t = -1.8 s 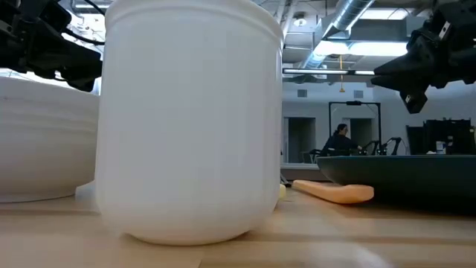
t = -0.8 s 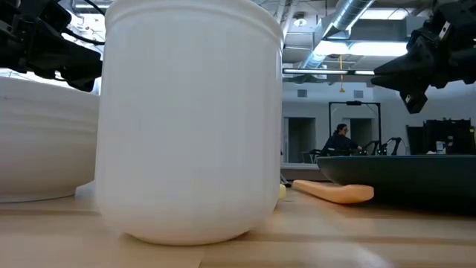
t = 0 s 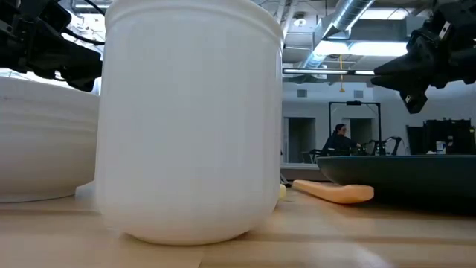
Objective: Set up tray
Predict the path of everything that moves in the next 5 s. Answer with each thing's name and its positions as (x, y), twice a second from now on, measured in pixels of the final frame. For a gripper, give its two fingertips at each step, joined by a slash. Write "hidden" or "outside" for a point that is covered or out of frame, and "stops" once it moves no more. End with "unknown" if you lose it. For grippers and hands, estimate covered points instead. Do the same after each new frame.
robot's left gripper: (113, 69)/(98, 60) (113, 69)/(98, 60) (114, 63)/(100, 53) (103, 33)/(81, 17) (109, 13)/outside (135, 5)/outside outside (221, 24)/outside (216, 14)/outside (212, 29)/outside (203, 92)/(196, 74)
robot's right gripper: (373, 75)/(371, 82) (373, 75)/(371, 82) (374, 75)/(371, 82) (373, 75)/(371, 82) (373, 74)/(371, 82) (399, 44)/(389, 50) (401, 21)/(390, 29) (427, 52)/(411, 60) (420, 53)/(405, 60) (419, 53)/(405, 60) (413, 59)/(400, 66)

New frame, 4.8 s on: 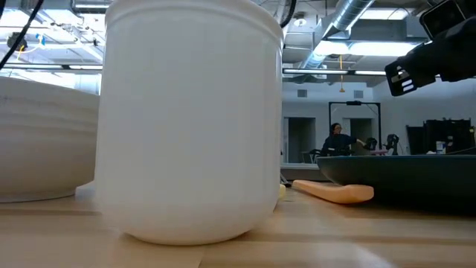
white cup: (190, 119) (190, 119) (190, 119) (190, 119) (190, 119) (190, 119) (190, 119) (185, 117) (190, 91) (197, 58) (201, 51)
robot's left gripper: (214, 66)/(209, 36) (206, 90)/(198, 71) (192, 78)/(172, 52) (193, 78)/(174, 50) (208, 79)/(194, 51) (213, 100)/(198, 74) (210, 103)/(195, 79) (205, 95)/(200, 86) (202, 92)/(201, 90) (224, 35)/(224, 34) (213, 43)/(213, 43)

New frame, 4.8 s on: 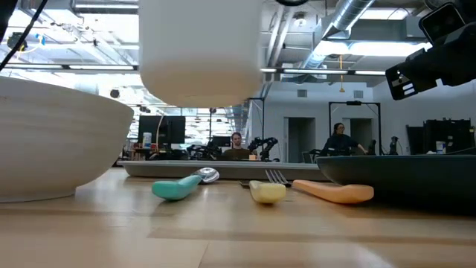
white cup: (201, 39) (201, 71) (199, 98) (190, 108) (183, 127) (183, 136) (184, 138) (183, 142) (182, 147) stops
robot's left gripper: (222, 25)/(222, 25) (211, 66)/(211, 66) (208, 82)/(208, 82) (203, 89)/(203, 89) (187, 120)/(187, 120) (189, 124)/(189, 124) (189, 125)/(189, 125) (185, 132)/(185, 132) stops
robot's right gripper: (414, 64)/(400, 70) (414, 64)/(400, 70) (414, 65)/(400, 70) (411, 66)/(398, 72) (397, 76)/(387, 80) (401, 86)/(391, 93) stops

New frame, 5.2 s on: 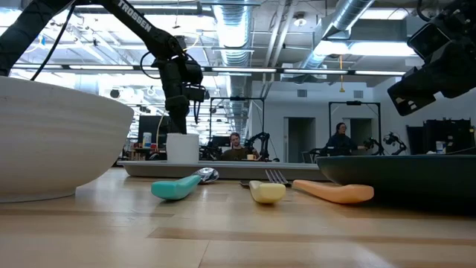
robot's left gripper: (184, 134)/(184, 134) (184, 134)/(184, 134) (181, 134)/(181, 135) (185, 116)/(184, 117) (196, 68)/(192, 65) (169, 73)/(161, 65) (209, 67)/(201, 60) (240, 50)/(234, 43) (255, 40)/(252, 35) stops
robot's right gripper: (401, 87)/(392, 93) (402, 91)/(393, 97) (402, 91)/(393, 97) (402, 91)/(393, 97) (397, 79)/(388, 86) (382, 73)/(374, 80) (379, 53)/(371, 61) (403, 130)/(398, 135) (430, 123)/(422, 131) (417, 146)/(412, 149) (416, 164)/(411, 165)

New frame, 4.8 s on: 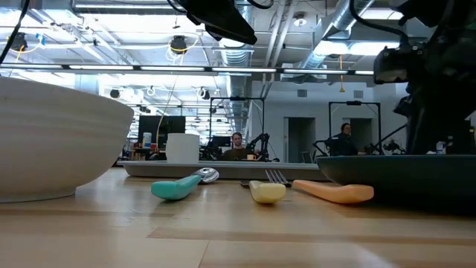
dark teal plate: (446, 181) (447, 179) (464, 179) (446, 146) (384, 109) (330, 91) (313, 86) (318, 84) (312, 80) (306, 77) (301, 80)
robot's left gripper: (256, 39)/(253, 35) (256, 39)/(252, 34) (256, 39)/(253, 34) (256, 39)/(253, 33) (262, 35)/(262, 26) (259, 53)/(263, 45) (258, 62)/(263, 53) (263, 51)/(267, 41) (265, 51)/(270, 41) (264, 53)/(268, 45) (257, 55)/(262, 52)
robot's right gripper: (416, 156)/(411, 158) (424, 175)/(418, 175) (433, 173)/(432, 173) (399, 136)/(398, 136) (342, 88)/(342, 88) (315, 73)/(315, 73) (308, 58)/(308, 58) (318, 64)/(318, 64) (309, 55)/(309, 55) (308, 57)/(308, 57) (309, 63)/(309, 63)

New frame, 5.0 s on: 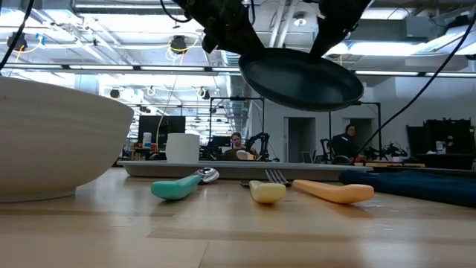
dark teal plate: (301, 80) (297, 81) (290, 84) (280, 90) (252, 92) (210, 93) (216, 79) (222, 64) (230, 95) (198, 112) (176, 121)
robot's left gripper: (257, 55)/(262, 52) (256, 69)/(261, 68) (258, 66)/(258, 66) (258, 68)/(258, 68) (238, 71)/(238, 71) (213, 79)/(213, 79) (210, 77)/(210, 77) (209, 78)/(209, 78) (206, 105)/(206, 105) (204, 101)/(204, 101) (201, 91)/(201, 91)
robot's right gripper: (309, 63)/(309, 63) (304, 61)/(304, 61) (305, 61)/(305, 61) (303, 60)/(304, 60) (305, 61)/(307, 61) (315, 67)/(315, 66) (330, 74)/(329, 73) (348, 83)/(346, 82) (366, 100)/(362, 97) (371, 101)/(366, 99) (361, 99)/(357, 98)

